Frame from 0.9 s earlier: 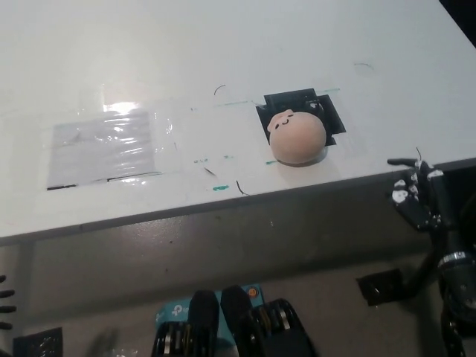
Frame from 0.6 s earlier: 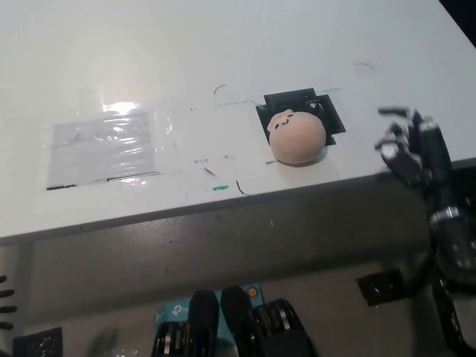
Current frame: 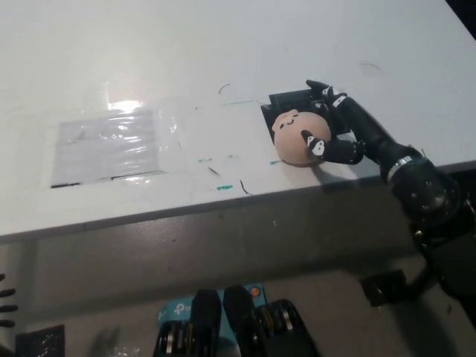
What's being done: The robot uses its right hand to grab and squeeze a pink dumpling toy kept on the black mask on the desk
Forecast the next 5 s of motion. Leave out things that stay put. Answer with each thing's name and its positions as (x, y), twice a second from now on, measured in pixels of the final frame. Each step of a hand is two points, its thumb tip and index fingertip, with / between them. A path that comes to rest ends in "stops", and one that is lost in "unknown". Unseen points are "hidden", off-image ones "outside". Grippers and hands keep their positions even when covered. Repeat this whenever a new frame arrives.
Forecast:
pink dumpling plush toy: (301, 138) (297, 137) (286, 133) (272, 146) (275, 147) (294, 120) (300, 97) (301, 113) (299, 138) (302, 138) (307, 141)
right robot hand: (303, 132)/(307, 82) (292, 136)/(307, 97) (266, 130)/(276, 96) (258, 132)/(257, 115) (264, 127)/(263, 118) (286, 102)/(288, 95) (294, 78)/(290, 70) (292, 93)/(292, 85) (285, 118)/(287, 100) (277, 131)/(286, 88) (287, 128)/(302, 74)
left robot hand: (0, 300)/(4, 276) (0, 297)/(6, 274) (0, 293)/(9, 269) (0, 288)/(11, 263) (0, 287)/(11, 261) (0, 287)/(11, 261) (0, 284)/(8, 259) (0, 282)/(6, 256) stops

